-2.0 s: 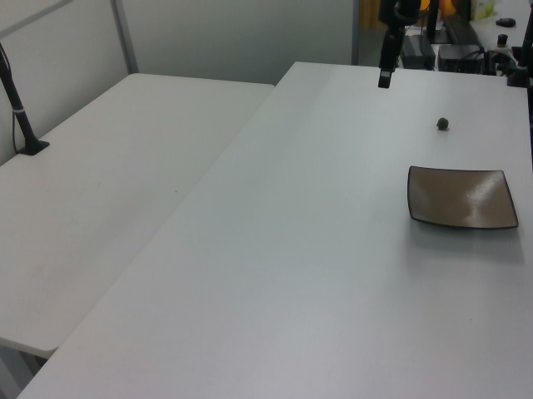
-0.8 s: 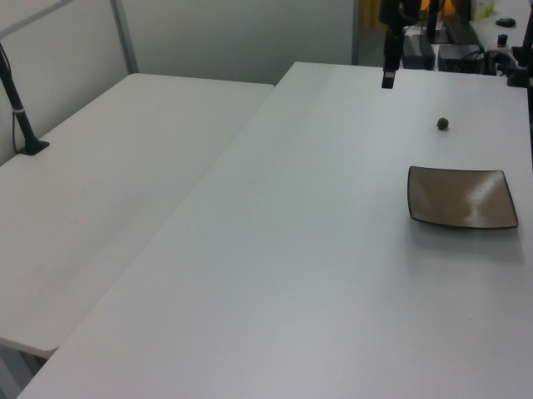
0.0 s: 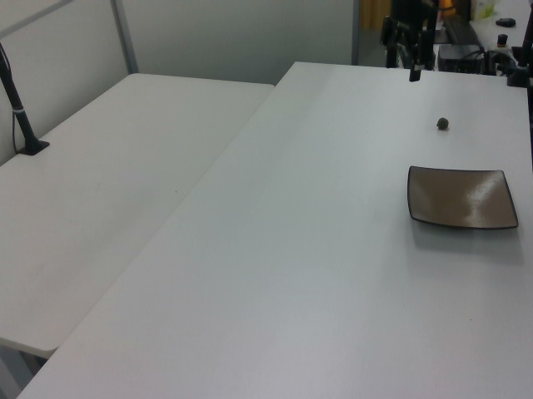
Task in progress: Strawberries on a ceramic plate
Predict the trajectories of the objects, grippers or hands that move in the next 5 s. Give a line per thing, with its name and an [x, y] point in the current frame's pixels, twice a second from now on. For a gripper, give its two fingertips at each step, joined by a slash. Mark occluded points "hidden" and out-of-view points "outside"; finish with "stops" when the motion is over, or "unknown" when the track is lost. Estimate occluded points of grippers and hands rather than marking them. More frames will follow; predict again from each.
gripper: [391, 69]/[413, 82] [399, 66]/[419, 79] [416, 60]/[434, 71] [423, 64]/[437, 76] [431, 75]/[446, 88] [433, 94]/[446, 107] [437, 105]/[451, 120] [438, 112]/[451, 127] [439, 117]/[450, 129] [443, 122]/[450, 130] [444, 124]/[449, 129]

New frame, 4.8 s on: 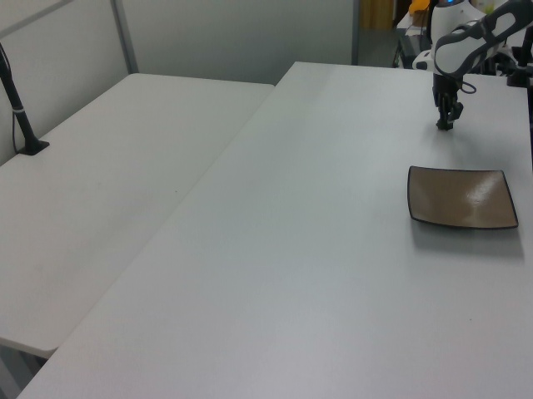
small dark strawberry: [442, 124] [442, 107] [444, 87] [438, 79] [425, 93] [426, 120] [431, 155] [437, 187] [444, 208] [446, 208] [448, 204]
gripper: [444, 124]/[449, 129] [443, 118]/[448, 123] [446, 86]/[451, 91] [442, 75]/[449, 79] [427, 94]/[432, 99] [430, 119]/[434, 124] [440, 155]/[445, 162] [442, 187]/[446, 195] [449, 211]/[453, 218] [451, 208]/[455, 216] [453, 201]/[457, 210]

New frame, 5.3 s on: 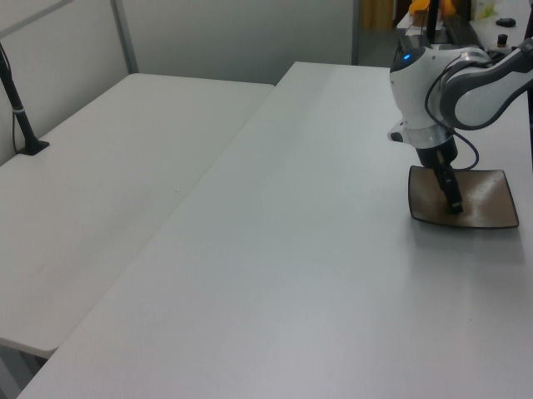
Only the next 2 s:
gripper: [450, 193]/[458, 212] [435, 168]/[443, 191] [411, 111]/[417, 132] [406, 84]/[404, 104] [400, 77]/[395, 94]

